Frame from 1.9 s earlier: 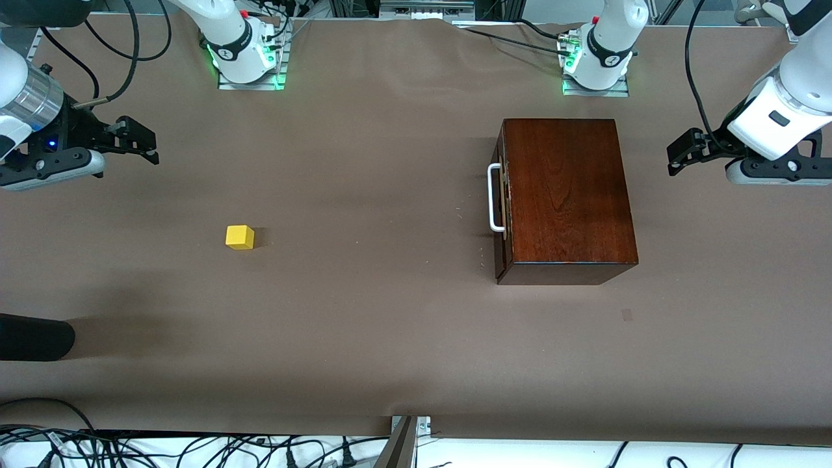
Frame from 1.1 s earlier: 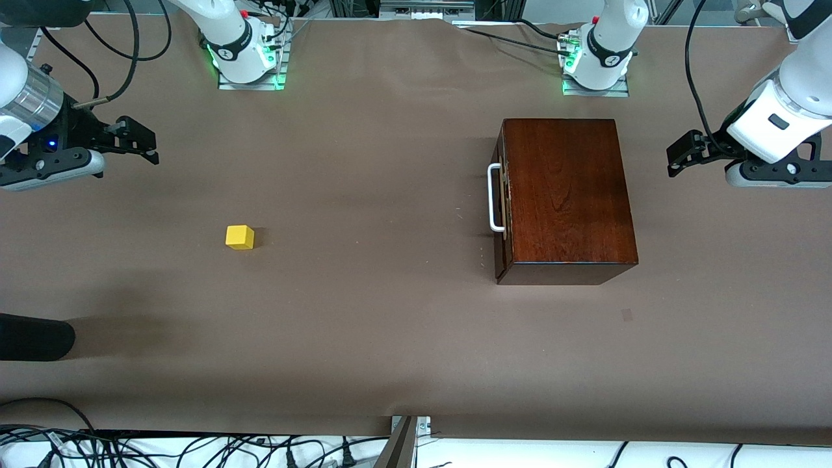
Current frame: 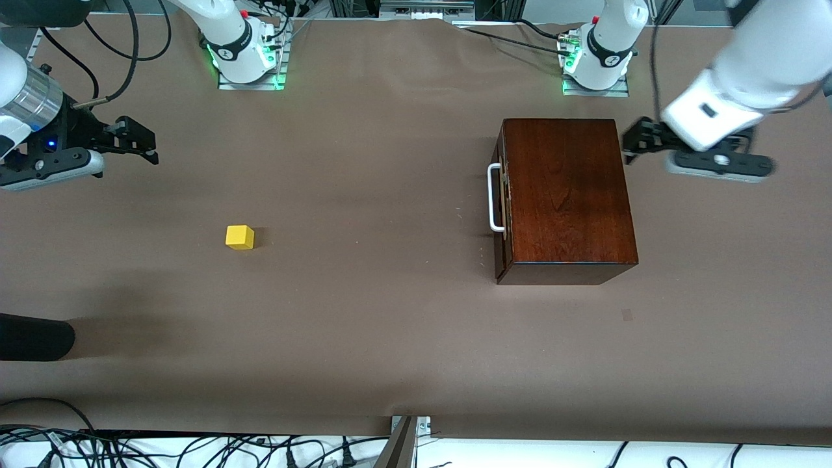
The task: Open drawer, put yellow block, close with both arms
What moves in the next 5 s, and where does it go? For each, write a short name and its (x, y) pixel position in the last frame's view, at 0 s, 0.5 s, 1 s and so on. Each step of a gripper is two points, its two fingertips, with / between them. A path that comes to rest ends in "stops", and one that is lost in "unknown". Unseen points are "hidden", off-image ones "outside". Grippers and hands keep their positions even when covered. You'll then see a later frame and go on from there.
wooden drawer with white handle: (554, 199) (554, 199) (554, 199) (554, 199) (554, 199) (554, 199) (550, 199) (529, 199) (512, 199) stops
robot's left gripper: (630, 159)/(683, 165) (540, 153)/(587, 161) (461, 180)/(504, 180) (454, 191)/(493, 187) (463, 196)/(500, 192) (462, 205)/(499, 200) (452, 208)/(488, 203) (426, 203)/(462, 197) (412, 202)/(447, 196) (411, 196)/(448, 189) (466, 186)/(510, 184)
robot's right gripper: (103, 172)/(154, 161) (102, 172)/(154, 161) (102, 172)/(153, 160) (102, 172)/(154, 160) (102, 172)/(153, 160) (102, 172)/(152, 161) (102, 173)/(153, 161) (103, 174)/(154, 162) (115, 195)/(164, 185) (147, 219)/(191, 209) (170, 240)/(211, 231)

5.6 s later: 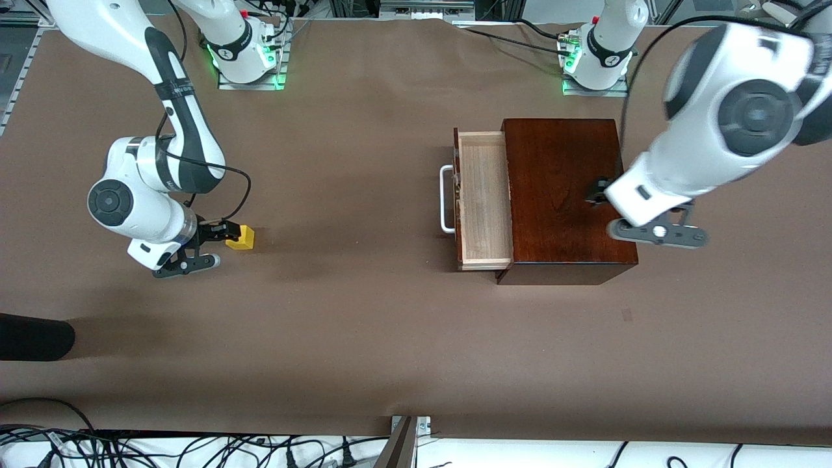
yellow block: (239, 237) (239, 237) (239, 237) (238, 239) (236, 240) (243, 240) (282, 229) (361, 195) (452, 153) (477, 153) (478, 160)
robot's left gripper: (595, 201)/(645, 207) (671, 188)/(725, 197) (706, 175)/(761, 181) (705, 167)/(759, 172) stops
robot's right gripper: (198, 245)/(234, 238) (210, 240)/(243, 234) (218, 237)/(251, 233) (222, 237)/(250, 233) (227, 237)/(247, 234) (220, 243)/(240, 237) (237, 238)/(259, 224) (352, 196)/(367, 176) (457, 158)/(460, 138) (479, 155)/(478, 136) (479, 163)/(475, 144)

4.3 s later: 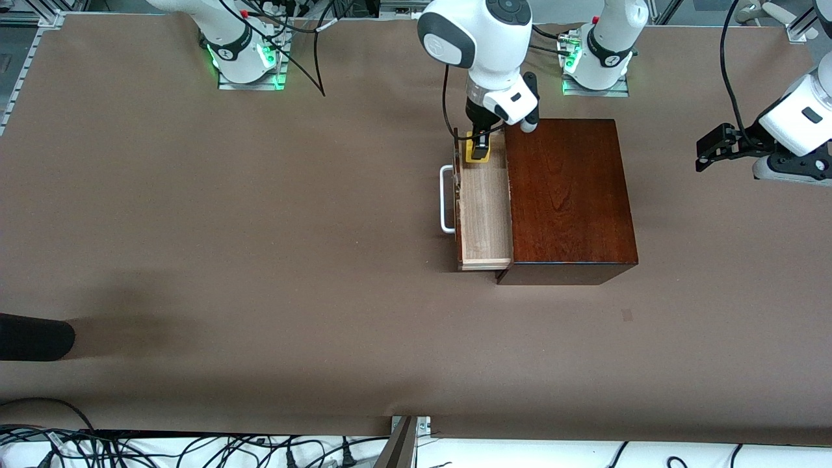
yellow block: (477, 151) (478, 158) (478, 165) (477, 173) (476, 179) stops
robot's left gripper: (700, 166)/(754, 173) (699, 166)/(753, 173) (699, 166)/(753, 173) (697, 166)/(751, 173) (697, 166)/(751, 173) (696, 166)/(751, 173) (694, 165)/(748, 173) (633, 144)/(683, 160) (539, 134)/(577, 161) (448, 133)/(473, 167) (411, 156)/(419, 194)
robot's right gripper: (476, 158)/(476, 139) (479, 158)/(476, 140) (478, 172)/(475, 154) (474, 182)/(471, 164) (474, 188)/(471, 170) (472, 198)/(468, 168) (456, 212)/(460, 176) (337, 235)/(364, 192) (197, 217)/(244, 174) (123, 180)/(175, 152) (99, 191)/(148, 173)

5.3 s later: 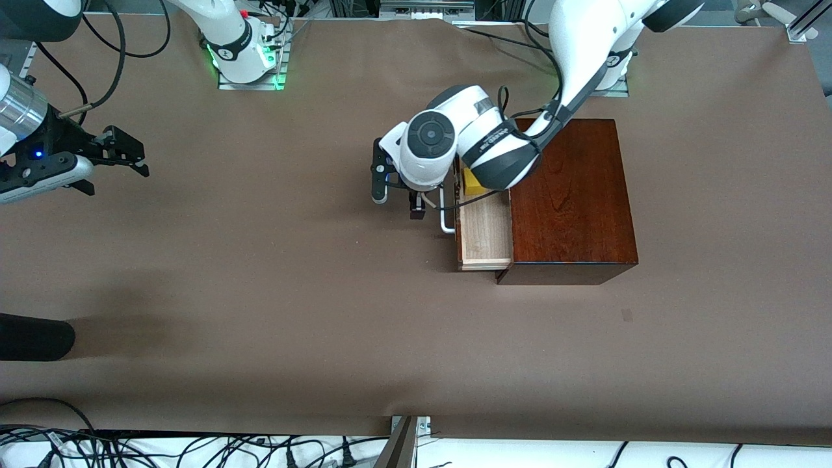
wooden drawer with white handle: (507, 199) (527, 199) (547, 199) stops
robot's left gripper: (417, 172)/(416, 208) (443, 178)/(440, 214) (481, 178)/(479, 214) (488, 180)/(487, 217) (493, 192)/(496, 233) (568, 209)/(586, 253) (596, 221)/(635, 258) (633, 218)/(686, 238) (693, 176)/(750, 187) (691, 168)/(747, 175) (692, 169)/(747, 171)

